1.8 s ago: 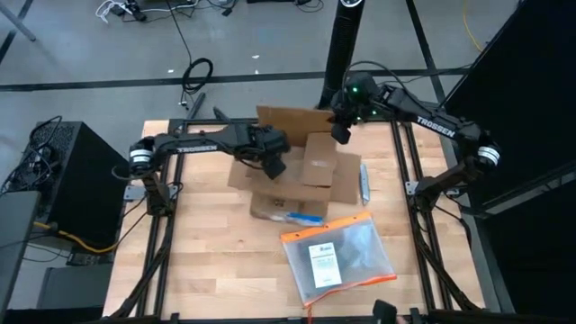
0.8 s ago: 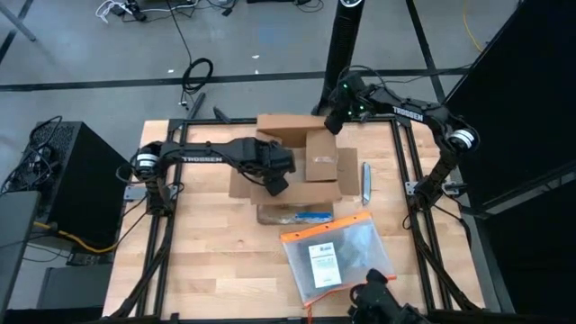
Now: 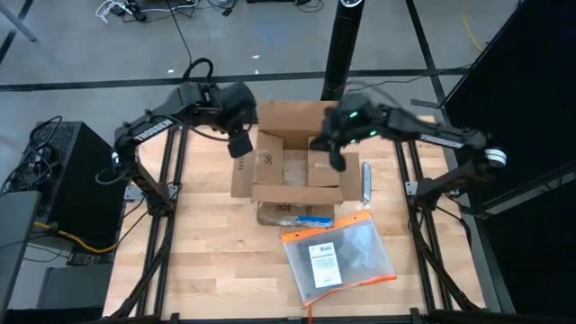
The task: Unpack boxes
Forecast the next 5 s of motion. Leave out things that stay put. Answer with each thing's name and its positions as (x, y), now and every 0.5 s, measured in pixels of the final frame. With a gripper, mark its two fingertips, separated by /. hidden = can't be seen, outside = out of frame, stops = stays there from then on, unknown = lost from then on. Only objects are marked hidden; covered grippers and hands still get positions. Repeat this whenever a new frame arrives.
brown cardboard box: (296, 167) (296, 167) (285, 172) (269, 176) (277, 175) (284, 173) (293, 171) stops
robot's left gripper: (246, 130)/(250, 142) (232, 137)/(234, 148) (227, 137)/(231, 148) (219, 131)/(224, 142) (219, 165)/(224, 174) (234, 177)/(238, 186) (248, 176)/(252, 185) (251, 175)/(254, 185) (255, 175)/(257, 185) (255, 173)/(257, 183) (243, 159)/(247, 170)
robot's right gripper: (308, 135)/(308, 133) (291, 164)/(291, 164) (266, 166)/(266, 166) (251, 168)/(251, 168) (262, 175)/(262, 175) (273, 175)/(273, 175) (287, 169)/(287, 169) (289, 170)/(289, 170) (277, 174)/(277, 174) (265, 171)/(265, 171) (251, 169)/(251, 169)

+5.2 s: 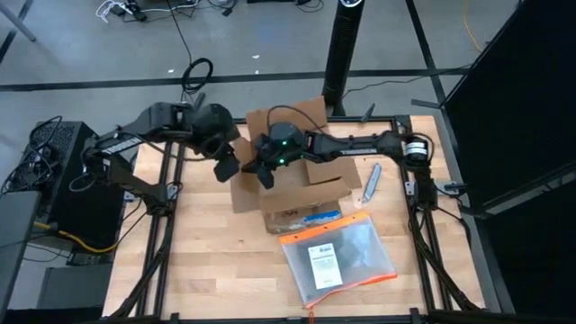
brown cardboard box: (292, 168) (293, 168) (293, 168) (289, 169) (269, 174) (258, 175) (260, 171) (263, 169) (267, 169) stops
robot's left gripper: (238, 152)/(242, 162) (235, 165)/(240, 175) (233, 174)/(238, 184) (223, 140)/(230, 148) (260, 146)/(266, 156) (266, 167)/(267, 178) (277, 163)/(279, 174) (299, 146)/(302, 158) (312, 158)/(313, 170) (313, 160)/(314, 171) (300, 146)/(301, 159)
robot's right gripper: (244, 169)/(244, 169) (246, 170)/(246, 170) (304, 138)/(304, 138) (345, 152)/(345, 152) (312, 165)/(312, 165) (312, 174)/(312, 174) (308, 181)/(308, 181) (311, 167)/(311, 167) (328, 142)/(332, 139) (311, 141)/(322, 138) (311, 146)/(312, 145)

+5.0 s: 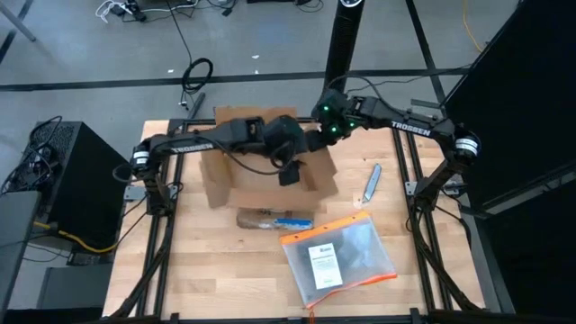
brown cardboard box: (269, 169) (280, 156) (305, 130) (304, 136) (309, 145) (315, 155) (302, 156) (284, 155) (275, 155) (279, 158) (289, 167)
robot's left gripper: (300, 146)/(301, 159) (242, 87)/(247, 101) (218, 69)/(226, 83) (219, 88)/(227, 101) (259, 103)/(265, 117) (257, 125)/(260, 137) (255, 129)/(258, 142) (246, 108)/(249, 122) (241, 117)/(245, 131) (242, 122)/(245, 136) (243, 121)/(246, 135)
robot's right gripper: (311, 146)/(312, 145) (308, 102)/(308, 102) (321, 101)/(321, 101) (314, 83)/(314, 83) (280, 105)/(280, 105) (269, 143)/(269, 143) (268, 141)/(268, 141) (258, 124)/(258, 124) (249, 156)/(248, 145) (255, 181)/(252, 155) (282, 189)/(279, 160)

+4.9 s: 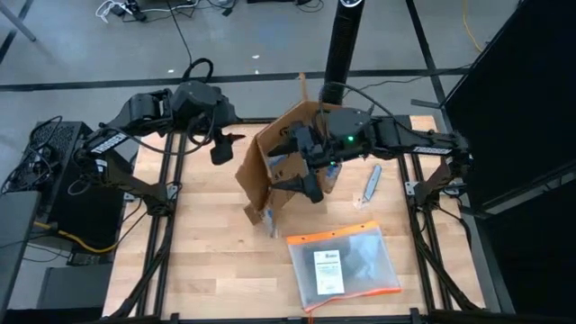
brown cardboard box: (288, 161) (294, 189) (289, 193) (285, 192) (280, 194) (275, 196) stops
robot's left gripper: (243, 121)/(246, 135) (251, 123)/(255, 136) (266, 158)/(270, 168) (261, 180)/(266, 188) (243, 187)/(250, 194) (247, 181)/(253, 190) (254, 158)/(258, 168) (233, 158)/(235, 171) (231, 170)/(234, 182) (227, 178)/(229, 190) (219, 183)/(219, 196)
robot's right gripper: (276, 187)/(273, 159) (313, 201)/(311, 174) (333, 207)/(337, 186) (338, 207)/(338, 201) (343, 203)/(343, 202) (353, 183)/(353, 183) (369, 170)/(369, 169) (385, 168)/(385, 166) (366, 188)/(365, 187) (361, 195)/(360, 194) (366, 189)/(365, 188)

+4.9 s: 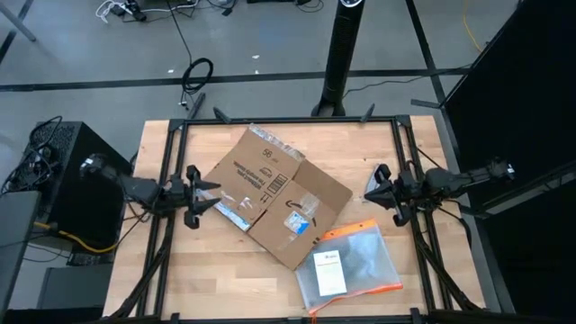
robot's left gripper: (221, 182)/(222, 195) (214, 193)/(211, 206) (217, 211)/(212, 224) (217, 219)/(210, 232) (223, 201)/(220, 214) (225, 183)/(225, 195) stops

